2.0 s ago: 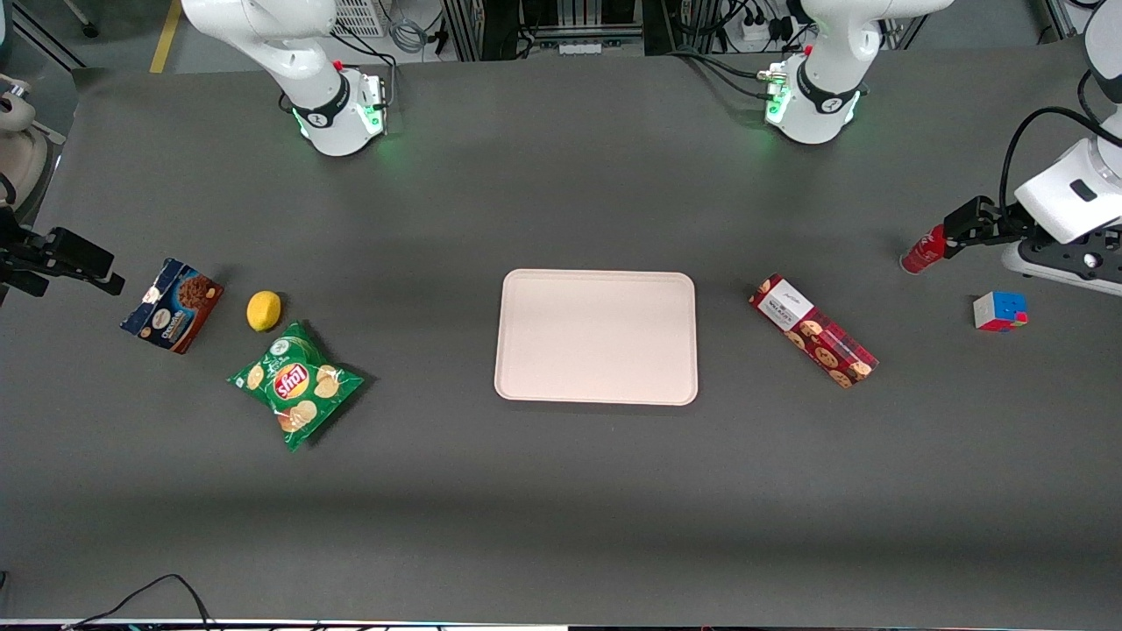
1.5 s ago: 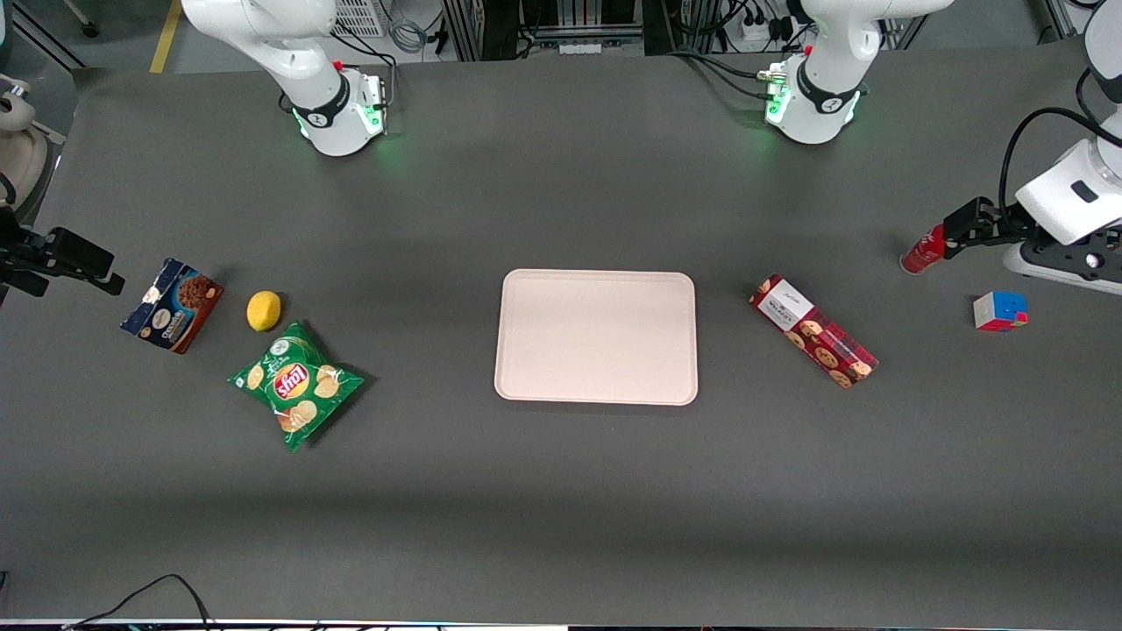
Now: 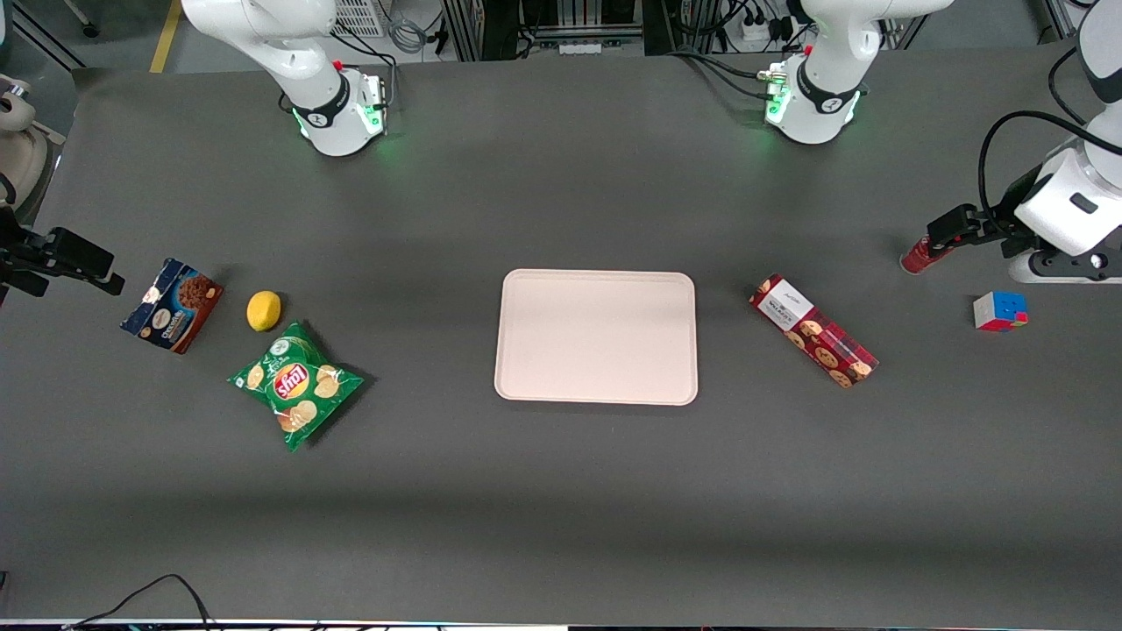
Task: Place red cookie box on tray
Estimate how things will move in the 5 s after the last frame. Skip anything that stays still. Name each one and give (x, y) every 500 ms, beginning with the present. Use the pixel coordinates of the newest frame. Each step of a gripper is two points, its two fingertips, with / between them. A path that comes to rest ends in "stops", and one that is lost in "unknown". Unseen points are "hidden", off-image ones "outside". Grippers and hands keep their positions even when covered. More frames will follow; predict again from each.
red cookie box: (813, 331) (813, 331) (813, 331) (813, 331) (813, 331) (813, 331) (813, 331) (809, 334) (815, 335) (850, 310) (829, 294)
gripper: (931, 252)/(1001, 251) (911, 245)/(977, 239) (874, 262)/(926, 237) (844, 294)/(888, 270) (813, 319)/(853, 298) (798, 335)/(837, 315) (789, 343)/(826, 324) (794, 344)/(816, 333) (798, 344)/(814, 337) (835, 321)/(856, 313) (835, 304)/(859, 298)

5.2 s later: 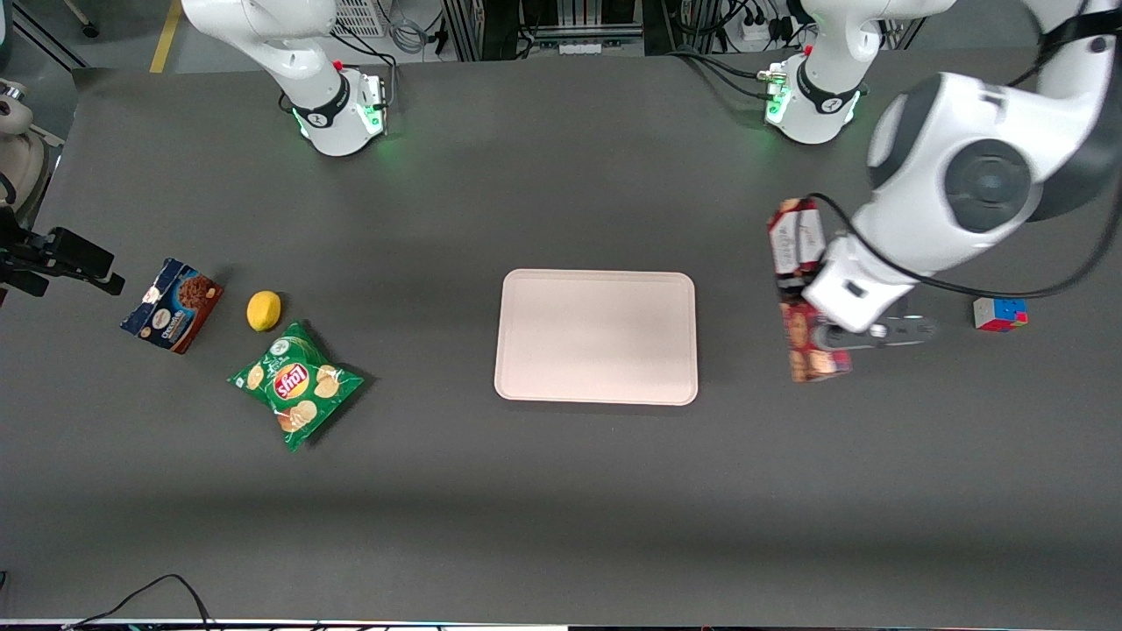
red cookie box: (808, 291) (697, 282) (675, 300) (663, 317) (660, 324) (660, 329) stops
gripper: (789, 300)/(813, 297) (677, 287)/(700, 290) (661, 302)/(681, 303) (649, 322)/(668, 322) (644, 331)/(663, 331) (646, 332)/(664, 333) (650, 338)/(668, 339) (646, 339)/(676, 340) (640, 339)/(686, 340) (645, 350)/(694, 350) (698, 303)/(758, 309)

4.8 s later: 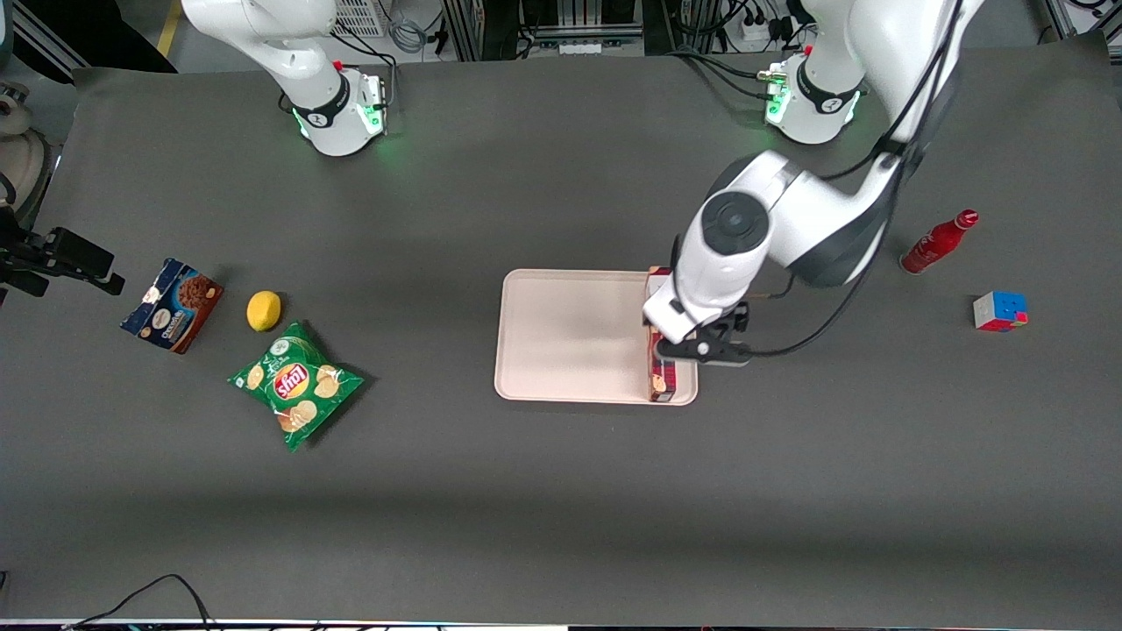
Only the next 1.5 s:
gripper: (661, 331)/(714, 335) (797, 279)/(869, 282) (919, 254)/(997, 245) (935, 292)/(1010, 284)

